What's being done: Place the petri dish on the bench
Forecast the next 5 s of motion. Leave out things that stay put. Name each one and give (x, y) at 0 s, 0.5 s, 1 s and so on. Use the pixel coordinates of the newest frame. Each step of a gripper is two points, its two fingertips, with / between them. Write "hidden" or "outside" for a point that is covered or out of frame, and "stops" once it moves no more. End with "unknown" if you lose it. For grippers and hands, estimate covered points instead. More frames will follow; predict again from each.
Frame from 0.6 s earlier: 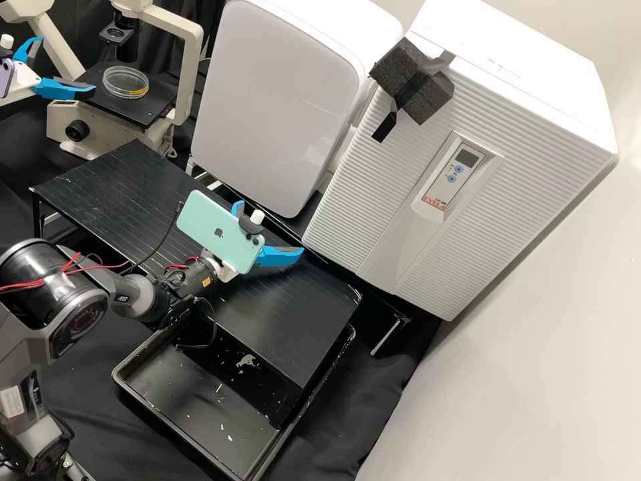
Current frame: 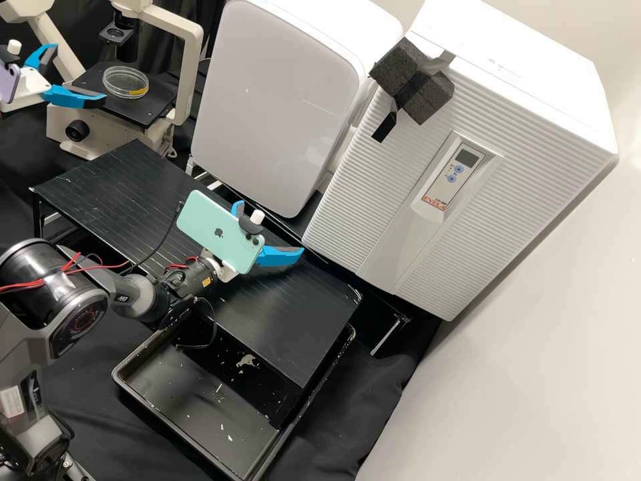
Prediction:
clear petri dish: (125, 82) (125, 82) (125, 82) (125, 82) (125, 82) (125, 82) (125, 82) (125, 81) (126, 81) (119, 94) (109, 109)
left gripper: (107, 96)/(57, 45) (122, 97)/(73, 51) (137, 98)/(88, 57) (145, 97)/(96, 57) (151, 96)/(103, 56) (152, 95)/(105, 56) (151, 93)/(108, 57) (149, 90)/(113, 59) (150, 90)/(114, 60) (141, 104)/(109, 72) (131, 119)/(103, 88)

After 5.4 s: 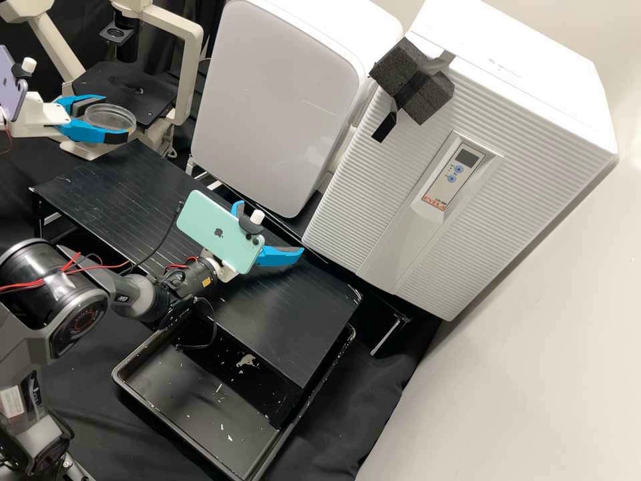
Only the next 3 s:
clear petri dish: (109, 121) (134, 152) (164, 195) (184, 224) (186, 230) stops
left gripper: (130, 132)/(106, 97) (147, 172)/(140, 122) (173, 219)/(177, 167) (196, 244)/(202, 196) (197, 250)/(204, 201) (190, 253)/(201, 200) (120, 264)/(145, 195)

